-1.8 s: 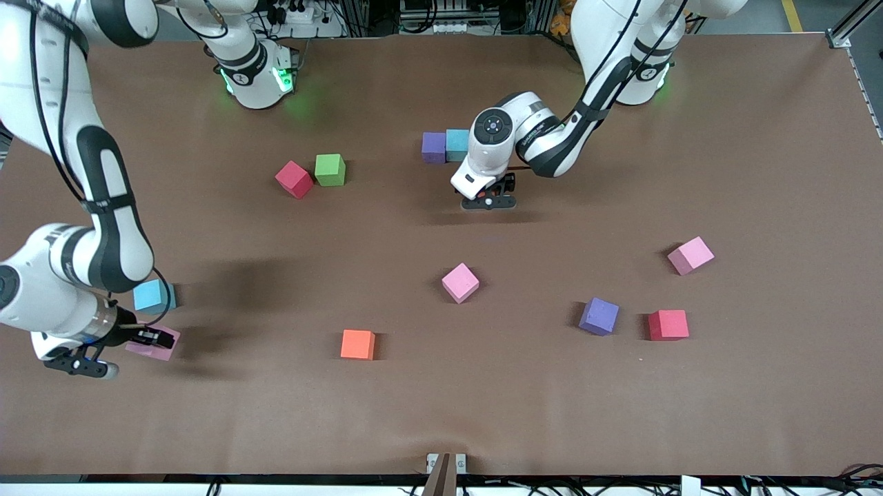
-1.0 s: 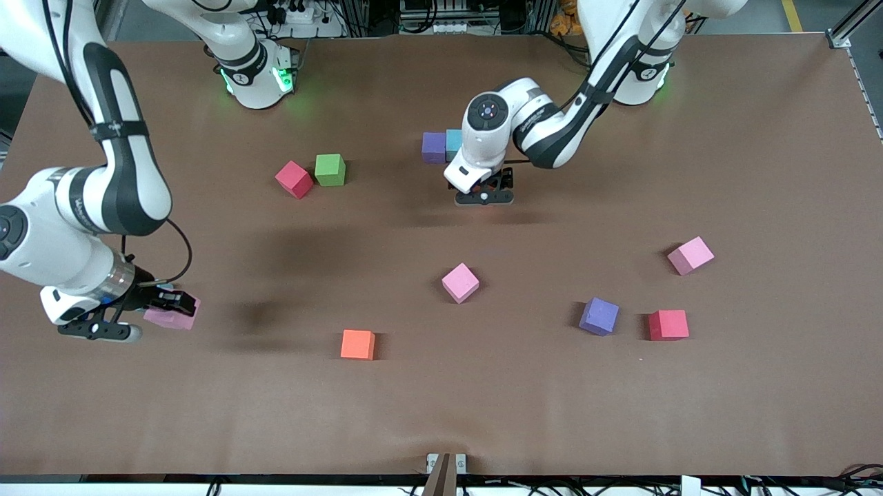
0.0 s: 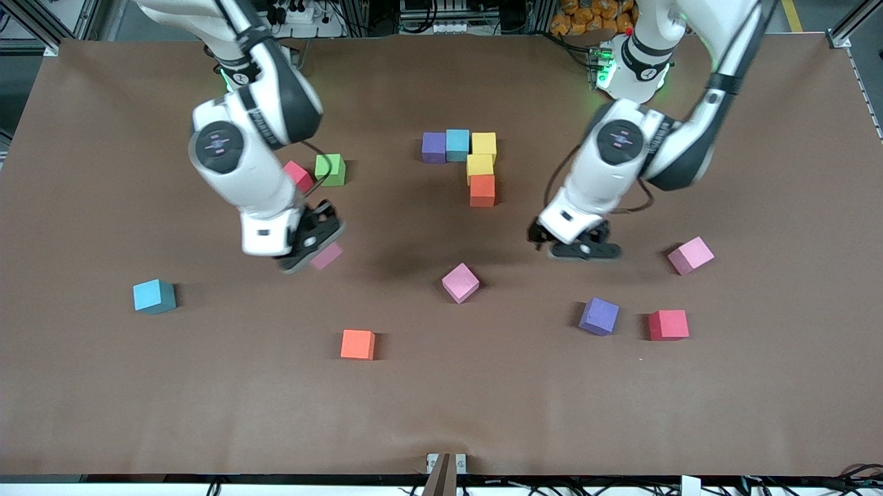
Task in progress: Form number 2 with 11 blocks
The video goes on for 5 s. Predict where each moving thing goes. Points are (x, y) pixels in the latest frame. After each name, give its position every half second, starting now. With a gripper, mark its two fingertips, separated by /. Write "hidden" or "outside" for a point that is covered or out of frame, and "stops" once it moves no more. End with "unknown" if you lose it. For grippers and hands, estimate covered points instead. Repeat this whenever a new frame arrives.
pink block: (322, 252) (390, 216) (423, 204) (444, 196) (449, 193) (454, 192) stops
robot's left gripper: (539, 248)/(580, 249) (581, 279)/(622, 287) (575, 300)/(617, 308) (534, 295)/(576, 309) (488, 305)/(527, 323) (458, 297)/(494, 315) (447, 291)/(481, 309) (448, 285)/(482, 303) (447, 276)/(481, 294) (443, 264)/(475, 283) (444, 262)/(474, 283)
robot's right gripper: (310, 256)/(331, 239) (384, 221)/(396, 200) (427, 209)/(433, 190) (443, 205)/(446, 187) (447, 203)/(449, 185) (453, 202)/(454, 184) stops

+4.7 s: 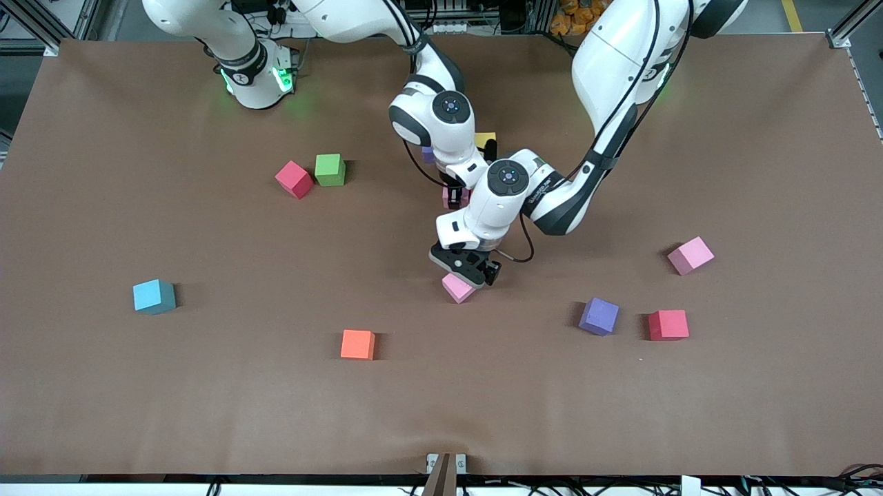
robot's left gripper: (443, 262)/(474, 282) (445, 262)/(475, 284) (445, 264)/(475, 286) (459, 270)/(486, 295) (459, 265)/(486, 291) (454, 260)/(481, 287) (450, 264)/(476, 290) stops
robot's right gripper: (455, 205)/(457, 188) (457, 203)/(458, 185) (457, 208)/(459, 178) (458, 208)/(460, 178) (454, 204)/(457, 173) (427, 191)/(432, 159) (367, 180)/(377, 145) (256, 226)/(284, 191) (170, 290)/(215, 270) (99, 309)/(144, 302) (113, 304)/(155, 296)

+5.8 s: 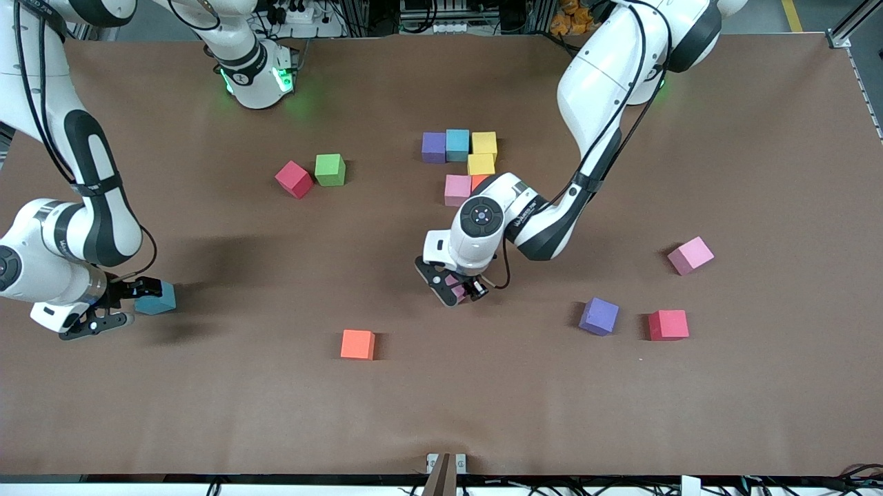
pink block: (455, 285) (436, 266) (418, 246) (413, 224) (416, 202) (422, 193) (426, 192) stops
light blue block: (155, 296) (155, 297) (155, 297) (150, 302) (138, 308) (130, 305) (160, 294) (185, 290) (196, 287) (196, 276) (196, 266)
robot's left gripper: (450, 275)/(465, 293) (440, 271)/(455, 290) (414, 239)/(423, 258) (413, 214)/(416, 235) (416, 190)/(416, 210) (423, 183)/(423, 202) (425, 183)/(425, 202) (429, 181)/(429, 200) stops
robot's right gripper: (119, 303)/(157, 293) (122, 304)/(160, 293) (130, 304)/(165, 294) (140, 303)/(163, 296) (125, 313)/(149, 306) (105, 309)/(133, 303) (146, 293)/(173, 294) (177, 290)/(203, 294) (183, 289)/(208, 294) (183, 276)/(209, 281) (181, 266)/(207, 271)

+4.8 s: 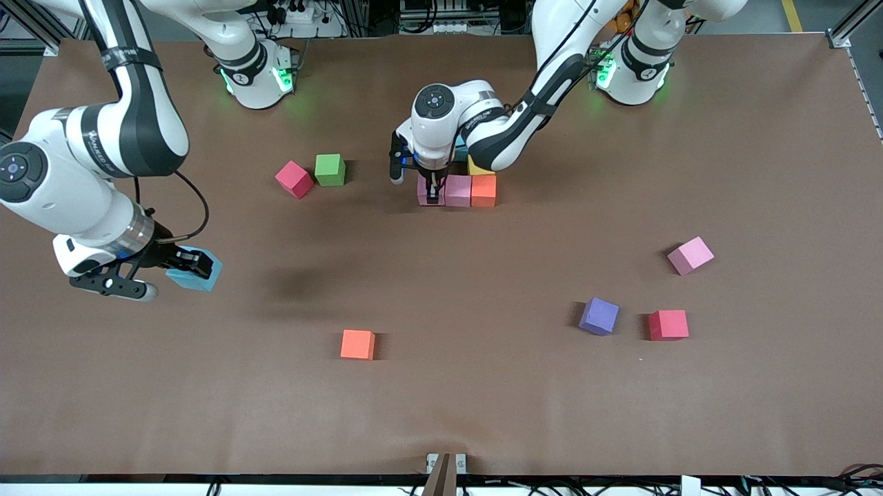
light blue block: (195, 269) (198, 262) (212, 259) (225, 256) (241, 253) (329, 245) (394, 237) (421, 228) (432, 220) stops
robot's left gripper: (432, 180)/(432, 199) (432, 176)/(432, 201) (431, 171)/(431, 202) (426, 171)/(426, 202) (446, 196)/(458, 231) (536, 267)/(568, 298) (607, 307)/(648, 330) (641, 322)/(685, 334) (617, 320)/(658, 330) (591, 314)/(630, 326) (591, 314)/(629, 325)
robot's right gripper: (181, 270)/(207, 275) (186, 262)/(212, 267) (193, 261)/(219, 266) (200, 259)/(226, 264) (226, 254)/(251, 259) (318, 246)/(343, 248) (387, 231)/(410, 232) (417, 226)/(440, 226) (424, 221)/(446, 221) stops

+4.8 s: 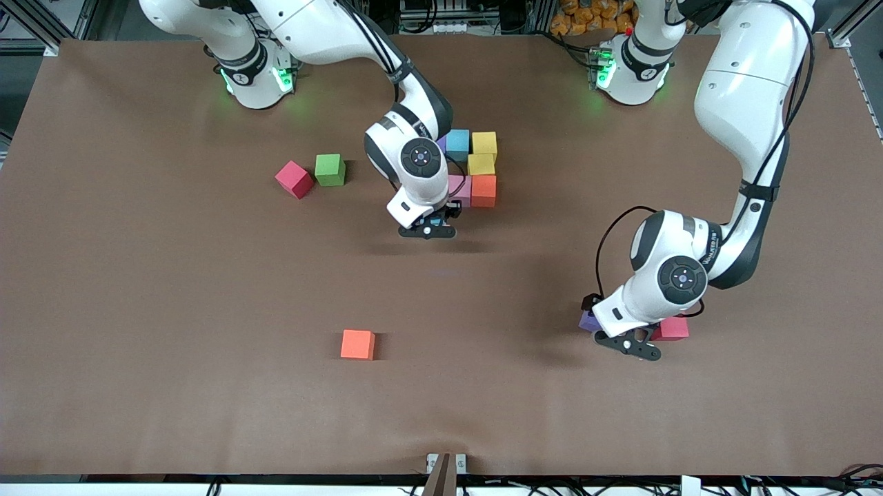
purple block: (599, 316) (599, 316) (599, 316) (599, 316) (596, 319) (589, 324) (575, 321) (553, 314) (535, 308) (521, 299) (506, 289)
robot's left gripper: (591, 314)/(630, 325) (590, 314)/(628, 325) (585, 312)/(622, 324) (584, 314)/(614, 323) (585, 318)/(607, 325) (576, 320)/(599, 327) (563, 315)/(586, 321) (536, 307)/(560, 310) (520, 302)/(544, 304) (518, 301)/(542, 303) (491, 287)/(514, 288)
robot's right gripper: (422, 218)/(443, 218) (423, 217)/(442, 217) (422, 216)/(442, 216) (421, 216)/(443, 216) (414, 214)/(448, 215) (414, 215)/(448, 215) (412, 216)/(446, 217) (408, 217)/(443, 217) (408, 216)/(443, 215) (412, 213)/(449, 212) (377, 209)/(417, 210)

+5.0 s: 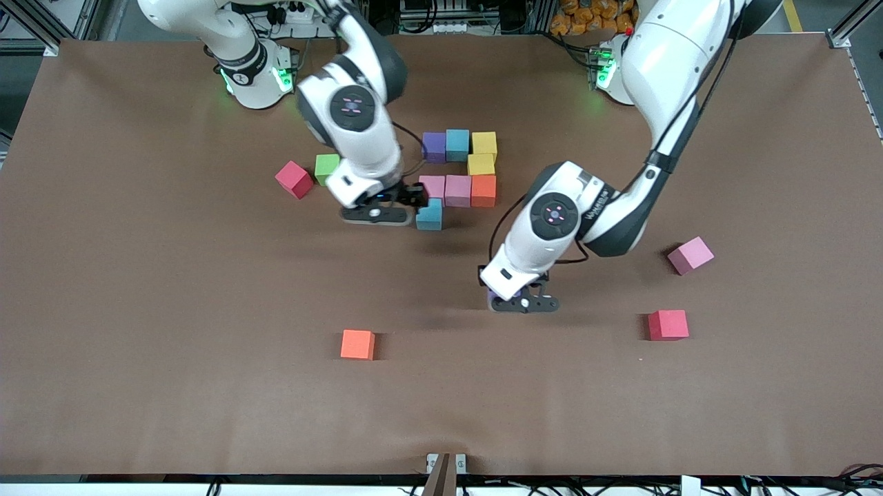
purple block: (506, 289) (474, 274) (446, 263) (436, 258) (433, 253) (431, 249) (430, 247) (430, 245) (429, 243) (428, 240) hidden
robot's left gripper: (491, 287)/(514, 288) (458, 270)/(481, 270) (437, 263)/(459, 263) (426, 256)/(448, 257) (424, 252)/(445, 252) (422, 247)/(443, 247) (419, 244)/(440, 244) (420, 242)/(441, 242) (419, 240)/(440, 240) (415, 238)/(445, 238) (411, 239)/(446, 239)
robot's right gripper: (377, 209)/(417, 210) (282, 237)/(323, 245) (172, 273)/(213, 280) (160, 284)/(199, 290) (191, 314)/(231, 317) (216, 349)/(258, 352) (229, 350)/(270, 354) (227, 283)/(265, 287) (235, 237)/(269, 244) (250, 210)/(277, 229) (260, 196)/(290, 212)

